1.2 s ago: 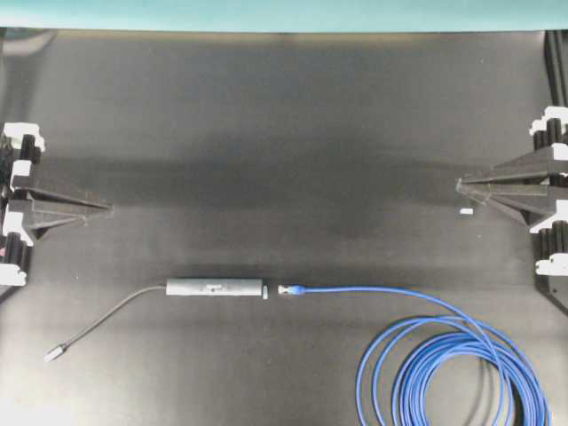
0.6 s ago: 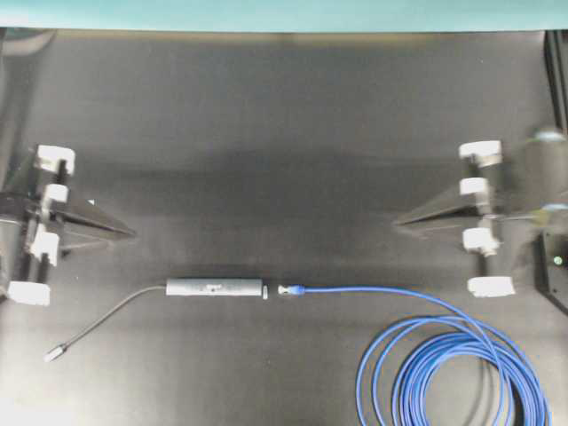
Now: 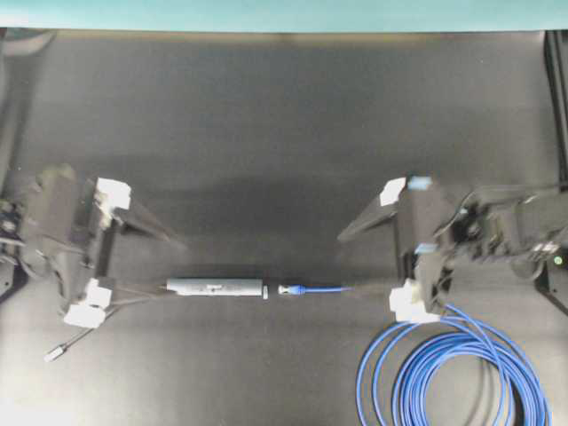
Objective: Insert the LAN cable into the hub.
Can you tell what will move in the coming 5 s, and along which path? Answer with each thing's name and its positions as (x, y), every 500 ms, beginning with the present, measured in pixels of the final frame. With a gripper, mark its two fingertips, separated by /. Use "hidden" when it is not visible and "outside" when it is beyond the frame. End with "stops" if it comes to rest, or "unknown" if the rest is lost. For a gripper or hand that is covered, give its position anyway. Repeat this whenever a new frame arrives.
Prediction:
blue LAN cable plug: (292, 289) (292, 289) (292, 289) (292, 289) (292, 289) (292, 289) (291, 289) (291, 289) (287, 284) (280, 282) (273, 283)
left gripper: (184, 243)/(170, 294) (202, 264)/(198, 306) (209, 268)/(208, 299) (215, 271)/(217, 293) (211, 275)/(212, 297) stops
right gripper: (338, 238)/(343, 292) (334, 252)/(335, 303) (333, 253)/(335, 303) (333, 254)/(335, 304) (325, 271)/(326, 317) (306, 272)/(305, 314) (298, 273)/(297, 306) (296, 279)/(294, 298) (291, 278)/(290, 292) (284, 277)/(283, 290) (277, 278)/(275, 291)

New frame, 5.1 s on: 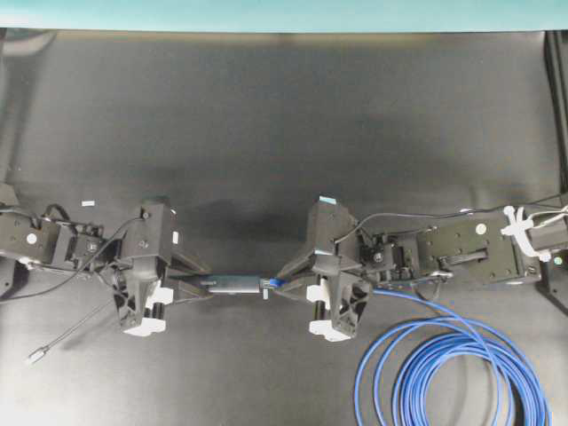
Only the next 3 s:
silver USB hub: (211, 284) (213, 282) (217, 284) (224, 284) (230, 285) (226, 286) (222, 287)
blue LAN cable plug: (272, 283) (271, 284) (272, 287) (277, 288) (281, 290) (278, 290) (275, 290)
left gripper: (211, 272)/(212, 296) (213, 271)/(214, 293) (218, 273)/(218, 296) (226, 274)/(225, 296) (232, 274)/(231, 296) (228, 272)/(226, 300) (223, 269)/(221, 303)
right gripper: (276, 278)/(274, 291) (275, 278)/(274, 291) (275, 280)/(273, 294) (278, 282)/(276, 296) (280, 283)/(278, 297) (277, 276)/(274, 303) (273, 270)/(270, 308)

